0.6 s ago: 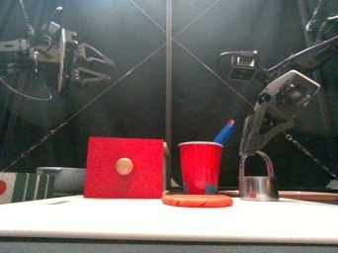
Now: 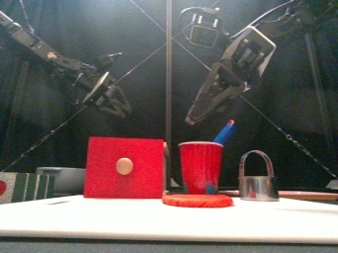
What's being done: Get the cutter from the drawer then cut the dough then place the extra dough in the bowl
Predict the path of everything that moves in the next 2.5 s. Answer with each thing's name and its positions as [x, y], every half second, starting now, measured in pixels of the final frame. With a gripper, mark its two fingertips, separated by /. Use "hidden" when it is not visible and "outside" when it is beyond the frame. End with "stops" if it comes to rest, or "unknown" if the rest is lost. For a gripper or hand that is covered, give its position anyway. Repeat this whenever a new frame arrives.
left gripper: [130, 111]/[125, 116] [138, 150]/[132, 153] [138, 157]/[132, 160] stops
right gripper: [191, 124]/[187, 121] [126, 157]/[123, 154] [110, 159]/[110, 156] [91, 168]/[92, 166] stops

